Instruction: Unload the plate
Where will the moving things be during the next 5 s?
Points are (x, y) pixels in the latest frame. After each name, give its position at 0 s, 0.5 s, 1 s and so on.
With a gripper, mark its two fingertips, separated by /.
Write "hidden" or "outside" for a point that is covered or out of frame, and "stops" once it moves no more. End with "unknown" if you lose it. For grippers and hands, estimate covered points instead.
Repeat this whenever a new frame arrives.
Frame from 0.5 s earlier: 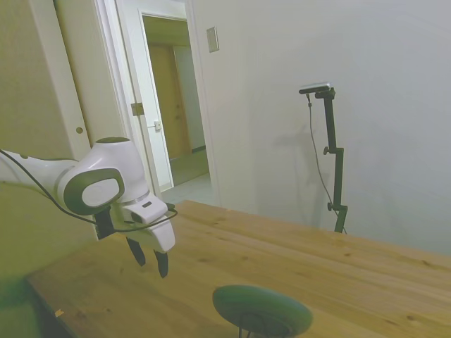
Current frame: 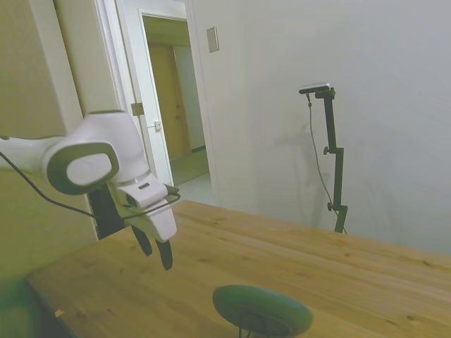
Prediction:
green plate: (263, 311) (263, 311) (263, 311) (263, 311) (263, 311) (263, 311) (263, 312) (263, 315) (261, 315) (261, 299) (247, 292)
gripper: (167, 266)/(149, 253) (193, 264)/(180, 246) (212, 253)/(201, 235) (231, 283)/(224, 265) (252, 299)/(245, 282) (257, 311)/(250, 293) (264, 316)/(258, 300) (270, 321)/(267, 310) (275, 319)/(274, 316) (283, 275)/(283, 275) (260, 222)/(260, 222)

